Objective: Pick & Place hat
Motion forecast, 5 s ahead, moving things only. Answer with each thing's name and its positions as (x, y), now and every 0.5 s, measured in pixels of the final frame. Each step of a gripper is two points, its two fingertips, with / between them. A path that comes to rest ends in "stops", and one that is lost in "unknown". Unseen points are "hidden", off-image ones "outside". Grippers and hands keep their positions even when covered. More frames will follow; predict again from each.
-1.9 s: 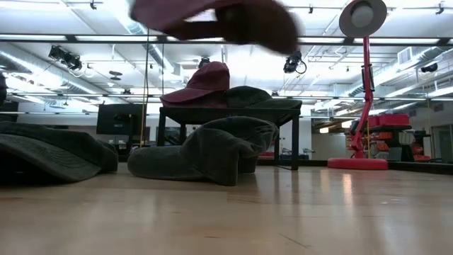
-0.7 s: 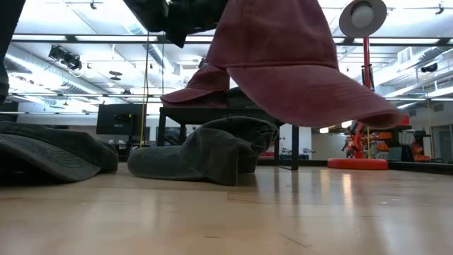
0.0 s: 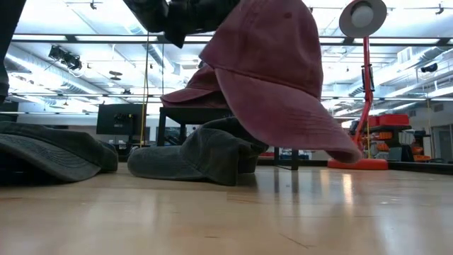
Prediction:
maroon baseball cap: (276, 76) (283, 86) (293, 117) (297, 127) (297, 129) stops
robot's left gripper: (289, 7)/outside (288, 12)/outside (283, 48)/(287, 13) (274, 57)/(277, 22) (268, 82)/(272, 55) (264, 95)/(270, 65) (239, 91)/(241, 60) (191, 67)/(189, 37) (186, 13)/outside (185, 14)/outside (170, 28)/(169, 2)
robot's right gripper: outside outside outside outside outside outside outside outside outside/(290, 14) (290, 40)/(278, 58) (292, 58)/(275, 78)

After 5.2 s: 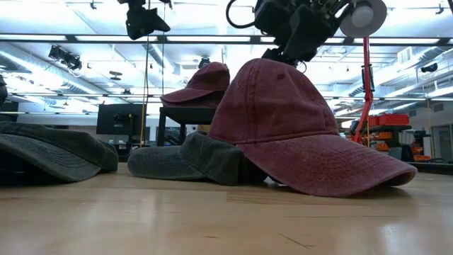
maroon baseball cap: (297, 132) (297, 132) (294, 125) (290, 119) (266, 66) (236, 1) hidden hidden (200, 3) (197, 18) (194, 36)
robot's left gripper: (169, 31)/(169, 5) (170, 32)/(171, 7) (169, 28)/(170, 2) (160, 3)/outside outside outside outside outside outside outside outside
robot's right gripper: (287, 55)/(270, 77) (285, 65)/(269, 86) (277, 75)/(275, 77) (281, 62)/(280, 63) outside outside outside outside outside outside (200, 7)/(200, 7)

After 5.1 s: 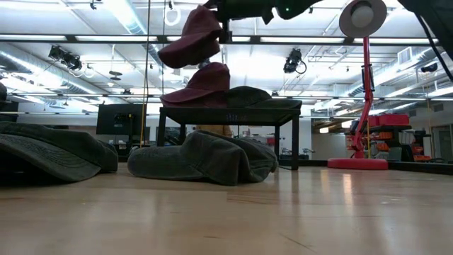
maroon baseball cap: (193, 40) (194, 46) (194, 53) (197, 59) (199, 63) (198, 65) (199, 68) stops
robot's right gripper: (199, 8)/(199, 9) (202, 15)/(202, 15) (196, 21)/(196, 22) (196, 29)/(196, 30) (196, 35)/(197, 39) (199, 36)/(199, 39) (198, 41)/(200, 47) (196, 38)/(202, 54) (194, 38)/(200, 55) (204, 38)/(211, 54) (220, 31)/(228, 45)

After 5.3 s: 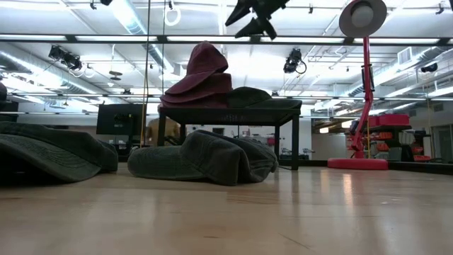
robot's left gripper: outside outside outside outside outside outside outside (159, 0)/outside (160, 12)/(160, 9) (154, 67)/(160, 52) (143, 92)/(153, 75)
robot's right gripper: (226, 25)/(235, 37) (222, 12)/(223, 15) (214, 1)/(214, 1) (207, 23)/(207, 23) (202, 32)/(202, 32) (203, 19)/(203, 19) (220, 1)/(220, 1) outside outside outside outside

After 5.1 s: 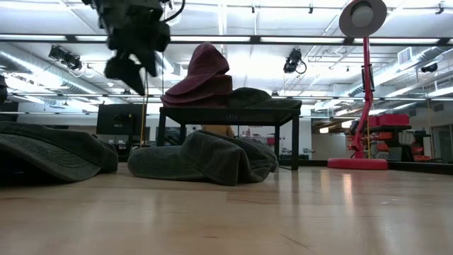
robot's left gripper: (145, 94)/(155, 77) (134, 129)/(148, 111) (136, 137)/(151, 119) (137, 140)/(153, 123) (140, 158)/(158, 140) (145, 156)/(162, 136) (147, 138)/(161, 114) (132, 96)/(144, 68) (121, 68)/(130, 45) (70, 102)/(76, 94) (55, 126)/(51, 132)

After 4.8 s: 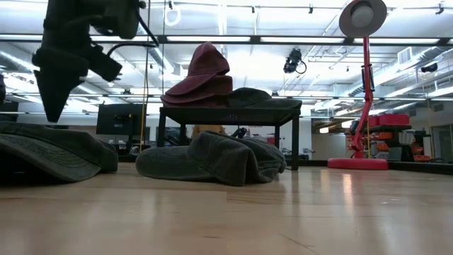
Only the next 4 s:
dark gray baseball cap: (47, 153) (45, 153) (43, 152) (42, 152) (46, 153) (49, 149) (51, 145) (57, 136) (87, 115)
robot's left gripper: (56, 117)/(56, 120) (51, 138)/(42, 148) (26, 162)/(11, 171) (25, 171)/(12, 176) (28, 173)/(24, 175) (32, 165)/(28, 166) (41, 141)/(38, 142) (57, 104)/(54, 103) (82, 72)/(79, 70)

